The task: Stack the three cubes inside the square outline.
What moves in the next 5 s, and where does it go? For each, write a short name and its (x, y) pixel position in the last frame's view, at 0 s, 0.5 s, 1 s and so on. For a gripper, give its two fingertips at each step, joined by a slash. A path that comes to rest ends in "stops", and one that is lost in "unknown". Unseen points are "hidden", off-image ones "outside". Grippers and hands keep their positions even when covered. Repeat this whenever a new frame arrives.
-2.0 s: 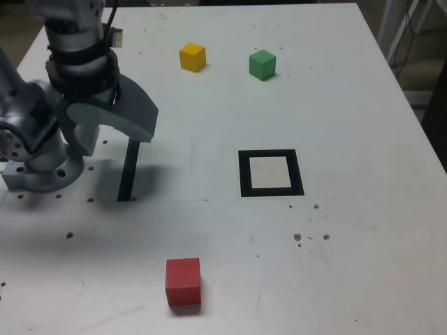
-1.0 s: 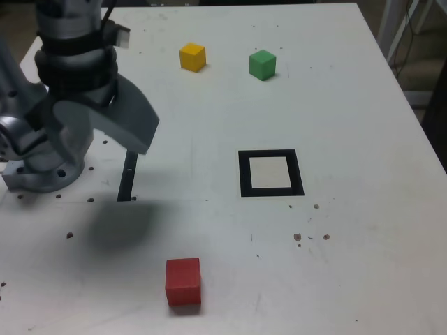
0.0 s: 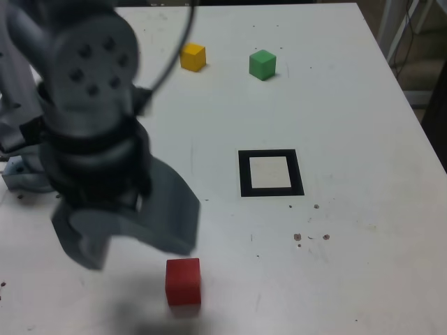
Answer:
red cube: (183, 282) (183, 282) hidden (183, 282) (176, 278) (175, 276) (181, 246) (200, 187) (227, 152) (247, 152) (261, 154)
gripper: (190, 253)/(103, 246) (205, 285)/(126, 279) (212, 314)/(144, 305) (213, 304)/(152, 293) (198, 300)/(151, 289) (188, 292)/(160, 286) (186, 276)/(166, 272) (205, 203)/(186, 198) (231, 149)/(214, 146) (247, 165)/(232, 162) (267, 169)/(252, 166)

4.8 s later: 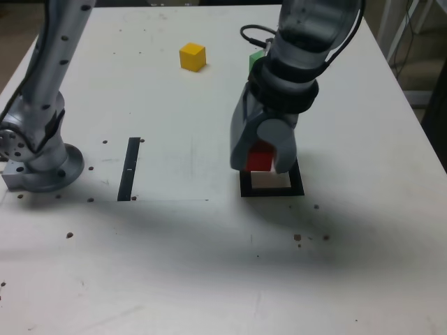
red cube: (259, 152) (264, 156) (269, 159) (273, 162) stops
gripper: (258, 167)/(243, 164) (274, 172)/(259, 168) (265, 174)/(248, 169) (280, 177)/(259, 172) (311, 177)/(253, 164) (311, 162)/(250, 150) (291, 146)/(223, 133) (271, 155)/(201, 140) (274, 133)/(208, 118) (254, 84)/(195, 67) (224, 66)/(170, 55)

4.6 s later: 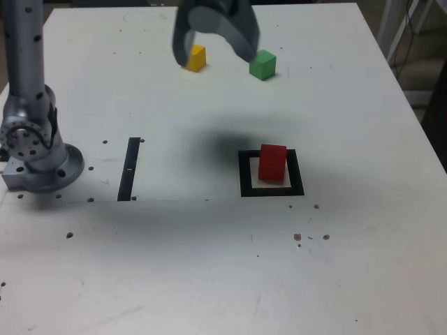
yellow cube: (193, 57) (193, 57) (193, 57) (193, 57) (193, 57) (193, 57) (192, 58) (194, 56) (199, 42) (211, 37) (229, 60)
gripper: (245, 75)/(187, 59) (225, 64)/(173, 55) (210, 47)/(163, 44) (212, 52)/(169, 49) (211, 63)/(170, 58) (212, 67)/(176, 65) (207, 70)/(179, 69) (205, 69)/(181, 69) (212, 54)/(186, 53) (229, 50)/(199, 48) (251, 79)/(217, 75)

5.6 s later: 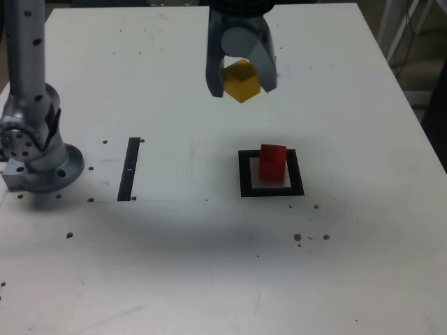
yellow cube: (242, 81) (256, 98) (270, 115) (270, 123) (274, 133) (274, 136) (273, 138) (272, 141) stops
gripper: (263, 96)/(226, 93) (287, 117)/(250, 114) (289, 132)/(253, 130) (288, 130)/(255, 136) (288, 140)/(258, 147) (284, 138)/(257, 148) (287, 140)/(260, 151) (287, 144)/(260, 156) (297, 140)/(261, 156) (301, 135)/(256, 154) (278, 86)/(225, 105)

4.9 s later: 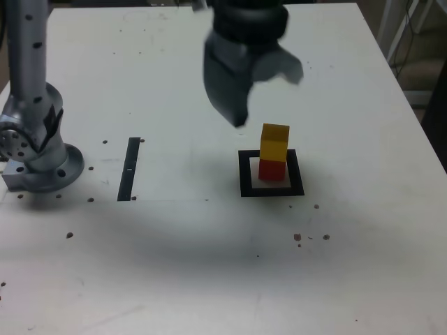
green cube: hidden hidden (263, 65) (263, 65) (263, 65) (263, 65) (263, 65) (261, 65) (260, 66) (262, 41) (273, 41)
gripper: (282, 102)/(232, 121) (273, 59)/(219, 71) (263, 48)/(211, 48) (274, 44)/(234, 53) (275, 59)/(242, 67) (273, 72)/(245, 78) (270, 69)/(250, 74) (269, 70)/(252, 75) (261, 72)/(250, 75) (261, 42)/(248, 45) (276, 52)/(263, 52)

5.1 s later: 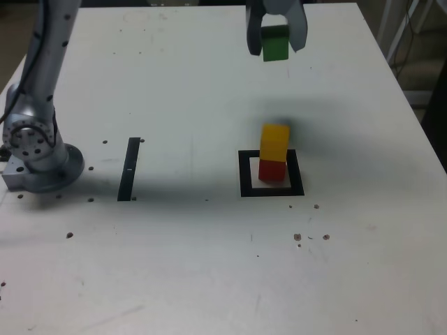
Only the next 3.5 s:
green cube: (275, 43) (265, 61) (267, 86) (258, 108) (271, 117) (273, 120) stops
gripper: (277, 53)/(264, 52) (270, 72)/(256, 70) (272, 96)/(258, 93) (261, 117)/(248, 115) (278, 126)/(262, 123) (293, 133)/(263, 126) (309, 137)/(258, 125) (319, 131)/(254, 118)

